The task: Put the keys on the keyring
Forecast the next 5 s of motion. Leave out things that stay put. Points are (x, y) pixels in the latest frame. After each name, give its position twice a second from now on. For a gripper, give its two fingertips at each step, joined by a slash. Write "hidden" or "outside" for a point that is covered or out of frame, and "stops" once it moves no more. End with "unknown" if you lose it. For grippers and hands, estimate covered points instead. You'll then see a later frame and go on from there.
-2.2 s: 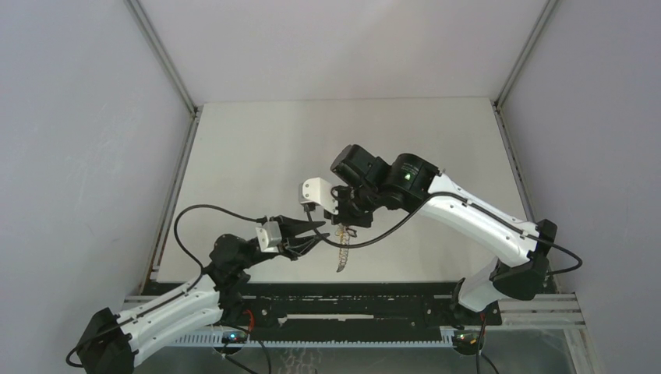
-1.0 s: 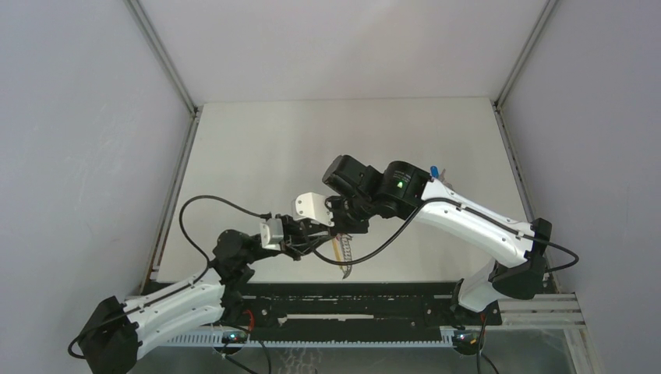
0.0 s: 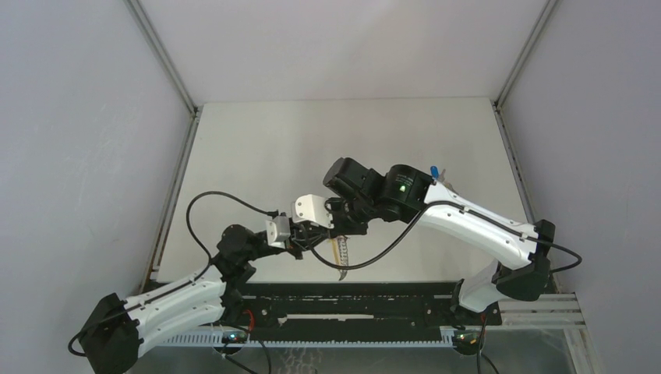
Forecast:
large metal keyring with yellow sleeve and keys: (339, 251) (337, 239) (336, 239) stops
robot's left gripper: (336, 231)/(336, 231) (332, 221)/(332, 221) (331, 221)/(331, 221) (330, 220)/(330, 220) (330, 219)/(330, 219) (328, 217)/(328, 217) stops
robot's right gripper: (338, 231)/(338, 229) (352, 216)/(353, 210) (341, 207)/(343, 202) (338, 215)/(339, 210) (335, 215)/(336, 211) (333, 217)/(334, 214) (333, 217)/(333, 216) (337, 217)/(337, 216) (342, 218)/(342, 215) (344, 214)/(344, 206) (337, 214)/(336, 206)

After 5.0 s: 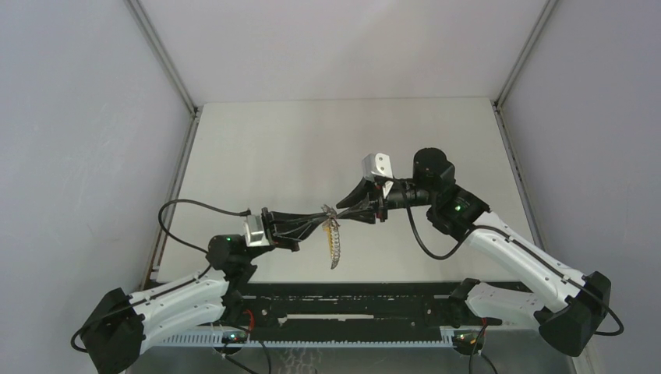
large metal keyring with yellow sleeve and keys: (332, 236) (332, 236) (331, 236) (331, 237) (330, 238) (329, 238) (327, 239) (326, 240) (337, 241) (341, 243) (341, 246)
robot's left gripper: (327, 214)/(327, 214) (326, 214)/(326, 214) (326, 214)/(326, 214) (327, 215)/(327, 215) (326, 216)/(326, 216) (325, 216)/(325, 216) (325, 216)/(325, 216) (325, 217)/(325, 217) (326, 221)/(328, 228) (334, 223)/(336, 231) (338, 225)/(340, 231)
robot's right gripper: (337, 214)/(336, 206) (334, 216)/(334, 215) (334, 216)/(334, 215) (342, 220)/(342, 212) (335, 216)/(334, 208) (332, 221)/(330, 215) (330, 226)/(329, 219) (328, 220)/(328, 220) (339, 222)/(339, 221) (345, 228)/(345, 227) (343, 231)/(343, 230)

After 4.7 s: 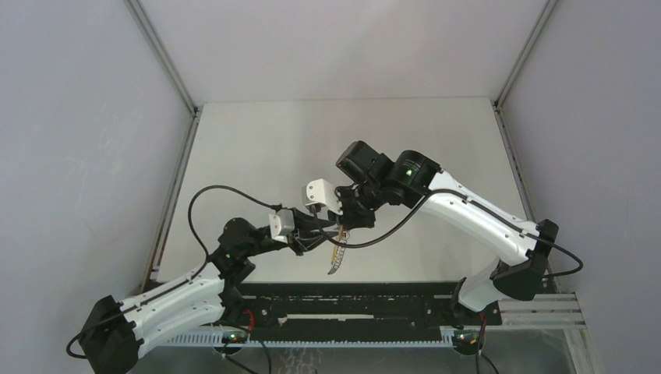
robot's left gripper: (336, 223)/(338, 231) (341, 226)/(341, 231) (341, 229)/(341, 229) (340, 225)/(340, 225) (333, 216)/(333, 216) stops
robot's right gripper: (345, 228)/(344, 227) (343, 230)/(343, 229) (344, 230)/(344, 229) (344, 228)/(344, 224) (356, 219)/(357, 209) (344, 211)/(345, 202) (338, 210)/(339, 204) (337, 211)/(337, 210) stops

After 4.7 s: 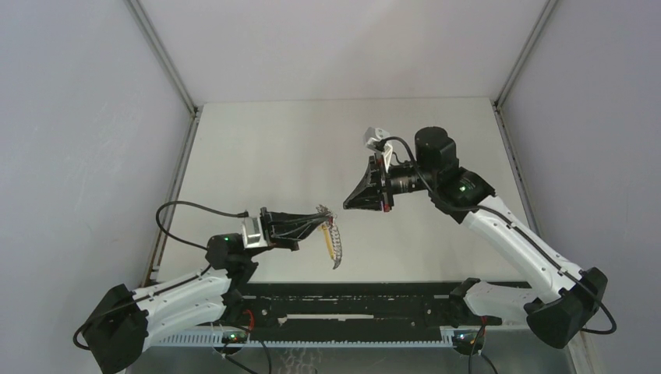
large metal keyring with yellow sleeve and keys: (330, 236) (334, 238) (333, 241) (337, 240) (347, 236) (352, 238) (350, 244) stops
robot's left gripper: (327, 215)/(327, 215) (328, 217)/(328, 217) (329, 221)/(329, 221) (329, 222)/(329, 222) (330, 220)/(331, 224) (333, 218)/(336, 228) (339, 218)/(342, 228) (343, 221)/(344, 227) (344, 223)/(345, 227) stops
robot's right gripper: (343, 205)/(343, 205) (348, 217)/(347, 208) (339, 223)/(337, 212) (333, 226)/(331, 219) (339, 220)/(339, 219) (349, 223)/(349, 222) stops

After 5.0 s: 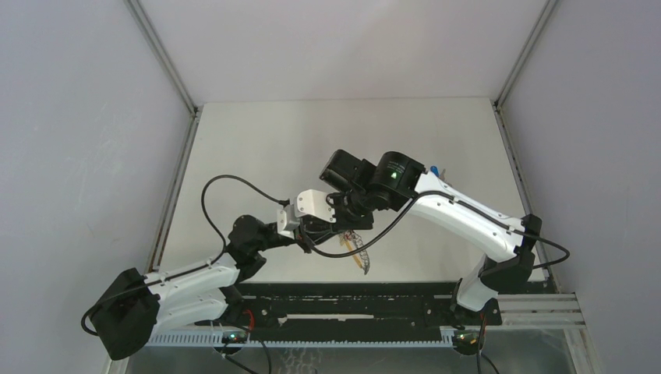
large metal keyring with yellow sleeve and keys: (352, 246) (346, 239) (342, 233) (342, 229) (340, 229) (338, 230) (335, 232) stops
robot's left gripper: (347, 227)/(347, 227) (344, 220)/(344, 220) (337, 213)/(337, 213) (333, 210)/(333, 210) (332, 210)/(332, 210) (332, 210)/(332, 210) (330, 212)/(330, 212) stops
robot's right gripper: (349, 227)/(349, 227) (350, 227)/(349, 218) (356, 208)/(359, 198) (341, 208)/(342, 200) (339, 207)/(339, 203) (340, 205)/(340, 204) (337, 201)/(337, 201) (352, 214)/(353, 202) (336, 210)/(337, 201) (338, 204)/(338, 203) (335, 203)/(335, 203)

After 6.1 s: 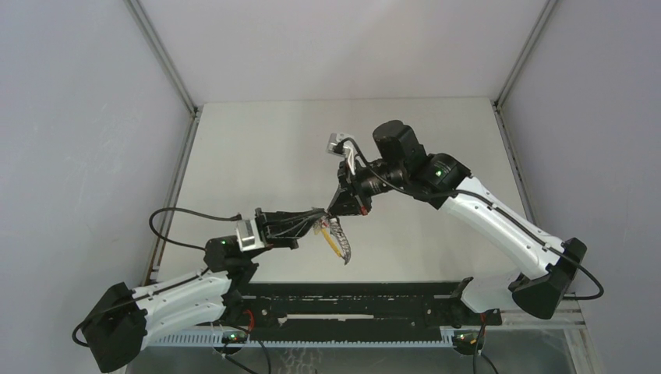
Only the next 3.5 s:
robot's left gripper: (323, 210)/(323, 210) (323, 208)/(323, 208) (322, 207)/(322, 207) (322, 207)/(322, 207) (322, 208)/(322, 208) (321, 208)/(324, 214) (333, 216)/(337, 225) (340, 216)/(343, 225)
robot's right gripper: (326, 214)/(326, 214) (333, 213)/(334, 210) (343, 213)/(344, 202) (330, 211)/(330, 201) (326, 214)/(325, 210) (335, 213)/(335, 212) (348, 215)/(348, 214) (351, 223)/(351, 222)

